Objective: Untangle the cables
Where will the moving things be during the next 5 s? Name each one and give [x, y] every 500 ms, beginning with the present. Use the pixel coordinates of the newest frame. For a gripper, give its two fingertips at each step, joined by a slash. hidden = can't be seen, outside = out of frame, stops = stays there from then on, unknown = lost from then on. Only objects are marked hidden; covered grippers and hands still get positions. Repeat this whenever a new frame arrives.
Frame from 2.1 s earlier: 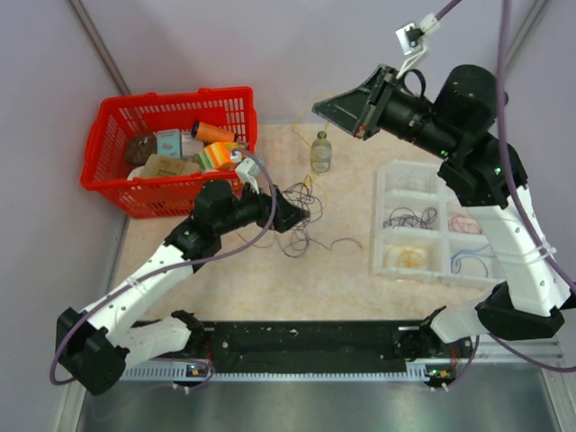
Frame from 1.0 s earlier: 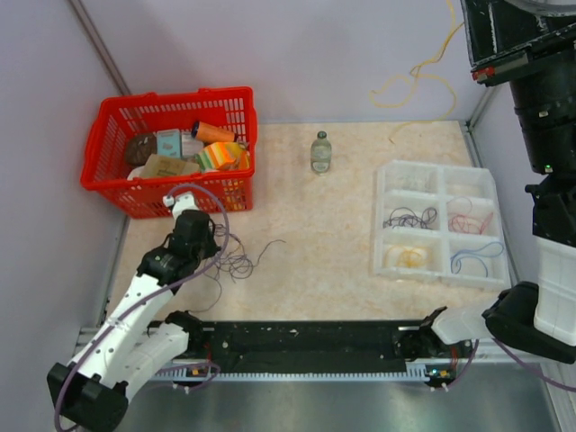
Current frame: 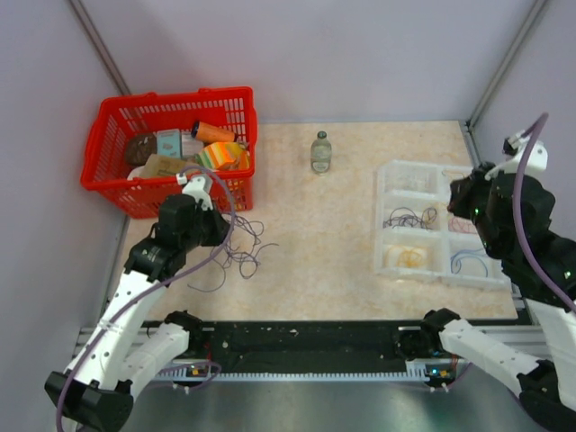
yellow cable: [453, 187] [413, 253] [410, 254] stops
purple cable: [246, 247] [247, 246] [249, 243] [256, 244] [262, 247] [263, 247] [266, 247] stops
purple cable: [230, 258] [233, 256] [235, 253] [240, 250] [245, 250] [246, 251] [250, 251] stops
purple cable: [241, 241] [245, 240] [248, 236] [252, 233] [256, 233] [258, 232] [262, 231] stops
robot's left gripper: [231, 227]/[231, 227] [237, 224]/[237, 224] [237, 223]/[237, 223] [249, 218]/[249, 218] [252, 219]/[252, 219] [254, 220]/[254, 220] [262, 221]/[262, 221] stops
robot's right gripper: [454, 180]/[454, 180] [415, 233]/[415, 233] [415, 230]/[415, 230] [418, 256]/[419, 256] [413, 271]/[413, 271] [402, 239]/[428, 251] [299, 218]/[318, 208] [356, 240]/[382, 240] [376, 248]/[381, 247] [396, 246]/[421, 247] [314, 220]/[335, 210]

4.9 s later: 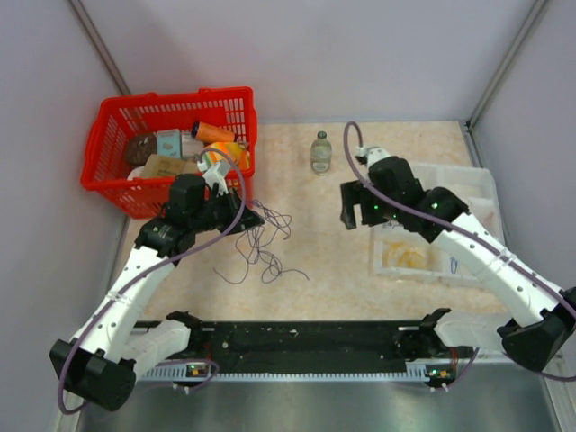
purple cable: [269, 247] [272, 246] [273, 240] [275, 235] [266, 224] [224, 243] [250, 242] [257, 245] [267, 233] [281, 208] [288, 189]
purple cable: [253, 252] [255, 250] [260, 247] [264, 244] [247, 246] [208, 247] [244, 261] [254, 264] [257, 258] [265, 254] [281, 258]
purple cable: [265, 230] [265, 230] [266, 229] [268, 227] [240, 233] [203, 235] [237, 240] [247, 245] [251, 244] [263, 239] [278, 241]
robot's left gripper: [263, 221]/[263, 221] [265, 219]/[265, 219] [266, 217]/[266, 217] [258, 213]/[259, 212] [225, 210]/[225, 210] [182, 206]/[182, 206] [230, 211]/[230, 211] [243, 215]/[243, 215] [241, 217]/[247, 215] [235, 223]/[256, 219] [263, 224]/[282, 222]
robot's right gripper: [343, 217]/[371, 209] [280, 229]/[290, 219] [280, 240]/[293, 228] [286, 216]/[286, 216] [337, 184]/[338, 184] [407, 154]/[407, 154] [290, 221]/[304, 210] [259, 233]/[268, 221] [266, 216]/[266, 216] [282, 176]/[282, 176] [291, 122]/[292, 122]

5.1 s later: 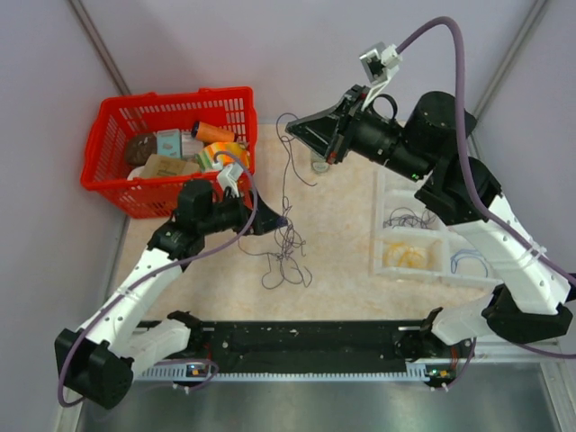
purple cable: [290, 185] [293, 182] [298, 162] [393, 123] [514, 125] [448, 122] [402, 140] [432, 185] [429, 198] [420, 207] [414, 216]
purple cable: [284, 259] [286, 258] [284, 255] [251, 270] [231, 272] [230, 270] [233, 269] [235, 268] [237, 265] [239, 262] [245, 259]
purple cable: [281, 241] [283, 231] [268, 211] [231, 248] [207, 260] [210, 255] [216, 250] [218, 246] [220, 242] [221, 238] [234, 236]
robot's left gripper: [269, 221]/[286, 221] [281, 220]/[299, 221] [265, 214]/[265, 214] [202, 243]/[202, 243] [173, 240]/[173, 240] [187, 232]/[187, 232] [200, 227]/[200, 227] [203, 221]/[203, 221] [205, 210]/[205, 210] [203, 205]/[203, 205] [223, 199]/[223, 199]
robot's right gripper: [287, 125]/[287, 125] [287, 120]/[288, 120] [315, 103]/[315, 103] [535, 10]/[536, 9] outside [497, 17]/[498, 17] [444, 68]/[445, 68] [467, 93]/[468, 93] [442, 130]/[442, 130] [460, 174]/[461, 174] [422, 199]/[422, 200]

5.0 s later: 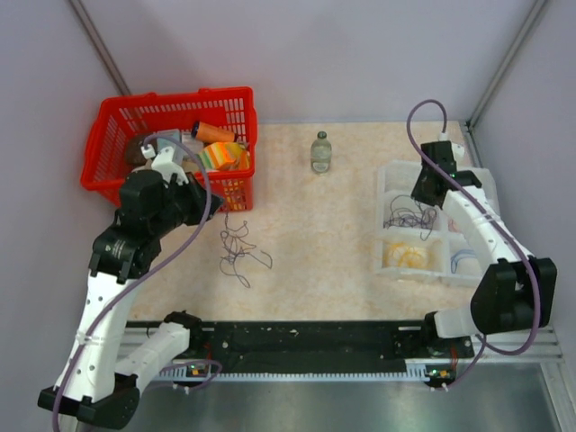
purple cable: [244, 259] [261, 265] [264, 260] [266, 258] [266, 258] [277, 237] [288, 226] [305, 183] [370, 186] [420, 132] [417, 90]
purple cable: [233, 236] [246, 247] [252, 238] [254, 235] [252, 228] [194, 208] [140, 204] [93, 213] [81, 243] [18, 310] hidden
robot's left gripper: [221, 199]/[221, 199] [240, 195]/[240, 195] [251, 191]/[251, 191] [256, 192]/[256, 192] [248, 176]/[248, 176] [120, 138]/[120, 138] [33, 125]/[33, 125] outside outside outside [64, 129]/[64, 129]
robot's right gripper: [423, 198]/[424, 198] [406, 212]/[430, 216] [339, 203]/[365, 194] [263, 241]/[278, 223] [272, 264]/[279, 257] [320, 236]/[320, 236] [356, 223]/[356, 223] [383, 159]/[383, 159] [477, 95]/[477, 95] [473, 79]/[473, 79] [435, 47]/[436, 47]

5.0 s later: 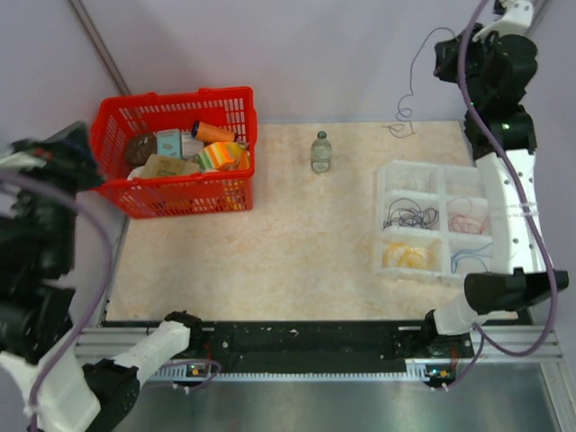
purple cable: [417, 90] [379, 181] [359, 248] [358, 256] [359, 257] [360, 257] [364, 259] [315, 175] [381, 164] [405, 186] [406, 203]
purple cable: hidden [200, 200] [184, 241] [230, 220] [214, 231] [225, 222] [208, 244] [214, 235] [213, 240] [216, 246] [224, 247]
robot's left gripper: [79, 122]/[79, 122] [163, 149]/[163, 149] [175, 159]/[175, 159] [195, 170]/[195, 170] [195, 172]/[195, 172] [196, 174]/[196, 174] [194, 175]/[194, 175] [187, 185]/[187, 185] [190, 184]/[190, 184] [208, 184]/[208, 184] [218, 185]/[218, 185]
robot's right gripper: [438, 45]/[438, 45] [418, 94]/[418, 94] [347, 232]/[347, 232] [352, 245]/[358, 243] [348, 258]/[364, 247] [331, 269]/[350, 257] [338, 269]/[339, 268] [326, 166]/[326, 166] [396, 128]/[397, 128] [416, 168]/[416, 168] [429, 190]/[429, 190]

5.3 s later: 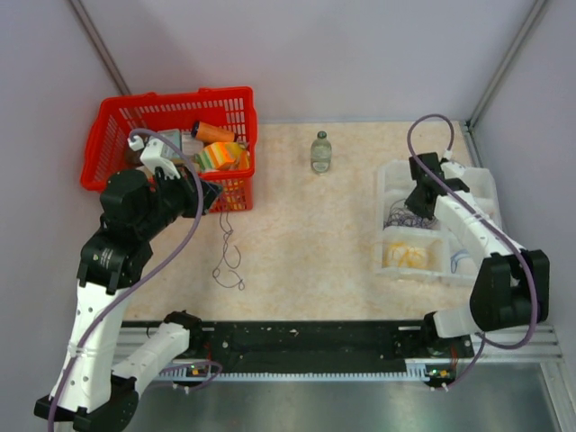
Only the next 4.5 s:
purple cable: [228, 248] [241, 242] [257, 253] [269, 267] [264, 266] [260, 268] [251, 281] [283, 259] [371, 181] [441, 155]
robot's left gripper: [221, 186]/[221, 186] [229, 186]/[229, 186] [285, 217]/[285, 217] [239, 242]/[261, 246] [185, 228]/[210, 225] [186, 229]/[212, 226] [186, 229]/[212, 225] [179, 226]/[205, 221] [180, 219]/[206, 215] [188, 214]/[214, 214]
robot's right gripper: [418, 210]/[419, 211] [405, 212]/[427, 221] [389, 197]/[423, 201] [317, 222]/[344, 215] [277, 260]/[304, 257] [250, 261]/[277, 253] [253, 279]/[269, 264] [295, 253]/[296, 253] [392, 153]/[392, 153] [477, 163]/[477, 163]

